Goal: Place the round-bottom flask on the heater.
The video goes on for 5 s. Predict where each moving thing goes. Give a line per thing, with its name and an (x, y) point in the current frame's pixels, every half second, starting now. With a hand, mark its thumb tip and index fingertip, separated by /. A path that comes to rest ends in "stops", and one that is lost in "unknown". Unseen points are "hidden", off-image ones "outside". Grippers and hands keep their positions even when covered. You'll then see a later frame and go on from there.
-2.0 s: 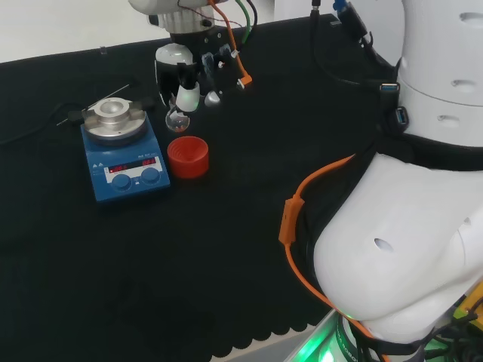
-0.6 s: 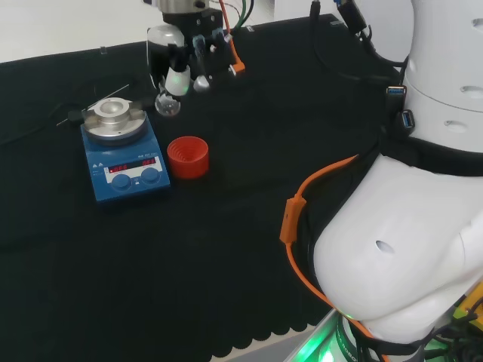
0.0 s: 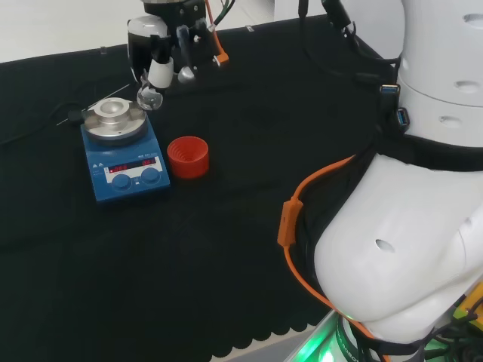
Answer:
clear glass round-bottom flask: (149, 94) (136, 90) (124, 85) (114, 83) (105, 81) (95, 80) (96, 78) (100, 77) (102, 78) (102, 80) (103, 82)
five-fingered robot hand: (150, 87)/(140, 82) (137, 82)/(126, 78) (125, 78)/(113, 73) (115, 75)/(103, 71) (105, 73)/(93, 70) (95, 71)/(82, 68) (96, 70)/(83, 67) (100, 70)/(87, 67) (103, 70)/(90, 67) (103, 72)/(91, 69) (104, 74)/(93, 71)

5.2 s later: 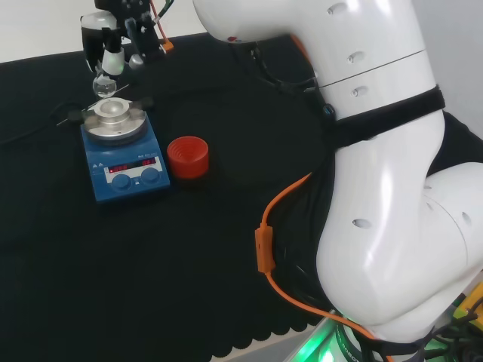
clear glass round-bottom flask: (103, 82) (107, 89) (110, 95) (111, 99) (109, 100) (108, 101) (110, 103) (111, 104) stops
five-fingered robot hand: (105, 75)/(94, 72) (108, 81)/(97, 78) (111, 87)/(100, 84) (111, 91)/(101, 88) (108, 92)/(98, 89) (106, 94)/(96, 91) (109, 95)/(98, 92) (112, 96)/(101, 93) (113, 98)/(103, 95) stops

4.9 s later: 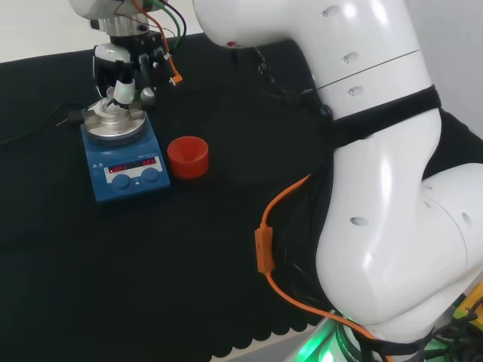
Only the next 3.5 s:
five-fingered robot hand: (115, 100)/(104, 97) (115, 101)/(104, 97) (112, 105)/(98, 81) (114, 101)/(105, 74) (116, 97)/(112, 67) (119, 92)/(117, 62) (123, 86)/(121, 54) (128, 81)/(126, 48)

